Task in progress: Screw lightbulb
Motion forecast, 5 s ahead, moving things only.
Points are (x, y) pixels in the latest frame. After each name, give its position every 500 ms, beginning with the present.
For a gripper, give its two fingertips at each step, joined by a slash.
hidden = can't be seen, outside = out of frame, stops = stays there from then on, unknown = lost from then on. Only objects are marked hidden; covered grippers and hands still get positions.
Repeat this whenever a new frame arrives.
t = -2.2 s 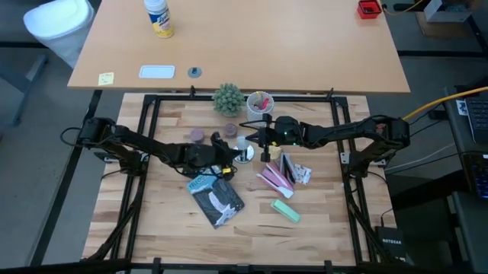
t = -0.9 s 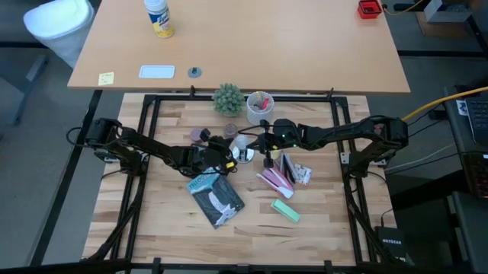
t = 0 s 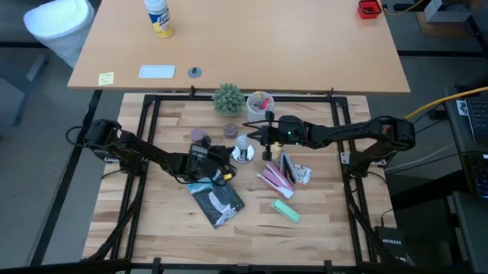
robot's left gripper: (235, 147)/(235, 147) (239, 150)/(239, 150) (237, 143)/(237, 143) (236, 139)/(236, 139) (230, 133)/(230, 133) (238, 152)/(238, 152) (236, 149)/(236, 149) (233, 145)/(233, 145) (229, 138)/(229, 138) (236, 157)/(236, 157) (237, 152)/(237, 152)
robot's right gripper: (248, 136)/(248, 135) (246, 134)/(246, 133) (248, 139)/(248, 138) (248, 150)/(248, 149) (250, 149)/(249, 148) (247, 137)/(247, 136) (246, 140)/(246, 139) (247, 149)/(247, 148) (248, 147)/(248, 146) (248, 134)/(248, 133) (247, 142)/(247, 141)

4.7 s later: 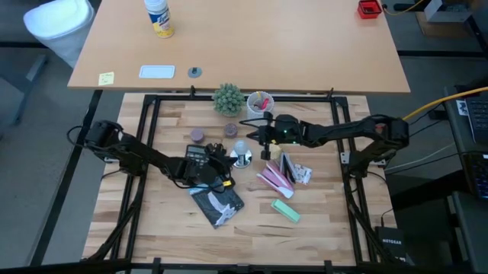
robot's left gripper: (238, 158)/(238, 158) (236, 151)/(236, 151) (229, 143)/(229, 143) (236, 157)/(236, 157) (239, 156)/(239, 156) (232, 148)/(232, 148) (229, 143)/(229, 143) (239, 159)/(239, 159) (237, 152)/(237, 152) (230, 143)/(230, 143) (232, 152)/(232, 152)
robot's right gripper: (247, 136)/(247, 135) (247, 145)/(247, 144) (247, 159)/(246, 158) (249, 137)/(249, 136) (247, 141)/(247, 140) (246, 151)/(246, 150) (247, 146)/(247, 145) (246, 137)/(246, 136) (245, 143)/(245, 142) (245, 153)/(245, 152) (248, 132)/(248, 131)

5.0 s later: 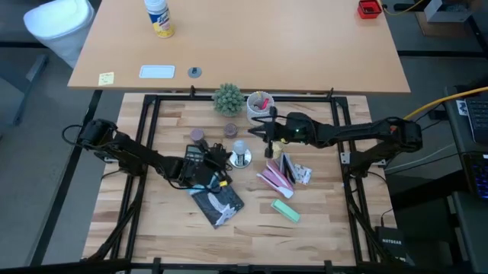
robot's left gripper: (232, 152)/(232, 152) (235, 157)/(235, 157) (232, 148)/(232, 148) (227, 141)/(227, 141) (233, 156)/(233, 156) (234, 153)/(234, 153) (229, 147)/(229, 147) (225, 139)/(225, 139) (232, 155)/(232, 155) (231, 153)/(231, 153) (227, 146)/(227, 146)
robot's right gripper: (248, 132)/(248, 131) (245, 139)/(245, 138) (245, 147)/(245, 146) (245, 153)/(244, 152) (246, 133)/(247, 132) (244, 143)/(244, 142) (244, 152)/(244, 151) (242, 146)/(242, 145) (242, 137)/(242, 136) (242, 145)/(242, 144) (241, 157)/(241, 156)

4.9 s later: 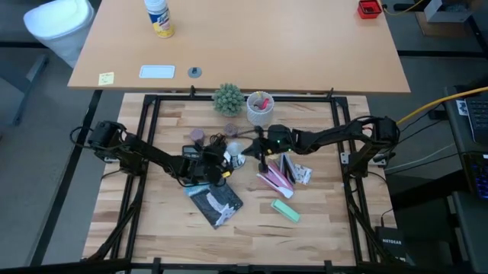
robot's left gripper: (227, 146)/(227, 146) (225, 140)/(225, 140) (229, 156)/(229, 156) (231, 156)/(231, 156) (230, 151)/(230, 151) (227, 147)/(227, 147) (232, 158)/(232, 158) (231, 153)/(231, 153) (227, 147)/(227, 147) stops
robot's right gripper: (241, 154)/(241, 153) (240, 157)/(240, 156) (245, 133)/(245, 132) (243, 142)/(243, 141) (243, 150)/(243, 149) (241, 162)/(241, 161) (242, 138)/(242, 137) (241, 145)/(241, 144) (240, 158)/(240, 157) (240, 156)/(239, 154) (240, 151)/(240, 150)

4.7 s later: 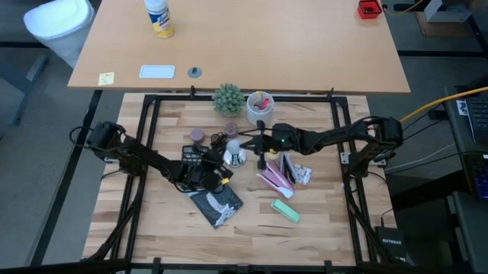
robot's left gripper: (226, 147)/(226, 147) (226, 142)/(226, 142) (229, 146)/(229, 146) (233, 154)/(233, 154) (231, 155)/(231, 155) (227, 140)/(227, 140) (230, 143)/(230, 143) (233, 151)/(233, 151) (229, 136)/(229, 136) (232, 139)/(232, 139) (232, 148)/(232, 148)
robot's right gripper: (240, 147)/(240, 146) (241, 154)/(240, 153) (240, 151)/(240, 150) (241, 143)/(242, 142) (242, 138)/(243, 137) (241, 159)/(241, 158) (241, 144)/(241, 143) (241, 137)/(241, 136) (243, 147)/(243, 146) (243, 151)/(243, 150) (243, 141)/(243, 140)

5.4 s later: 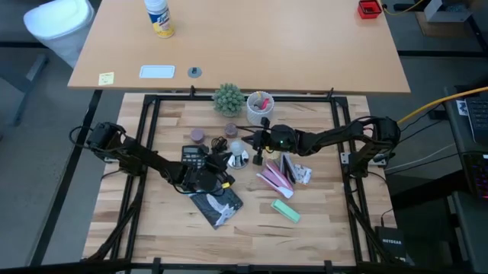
robot's left gripper: (232, 153)/(232, 153) (222, 141)/(222, 141) (228, 136)/(228, 136) (232, 142)/(232, 142) (233, 148)/(233, 148) (233, 152)/(233, 152) (227, 137)/(227, 137) (230, 142)/(230, 142) (232, 153)/(232, 153) (232, 153)/(232, 153) (230, 148)/(230, 148)
robot's right gripper: (242, 139)/(242, 138) (245, 142)/(245, 140) (242, 156)/(242, 155) (242, 150)/(242, 149) (244, 145)/(244, 144) (244, 138)/(245, 137) (244, 150)/(244, 149) (243, 151)/(243, 150) (243, 142)/(243, 141) (245, 136)/(245, 135) (264, 142)/(265, 141)

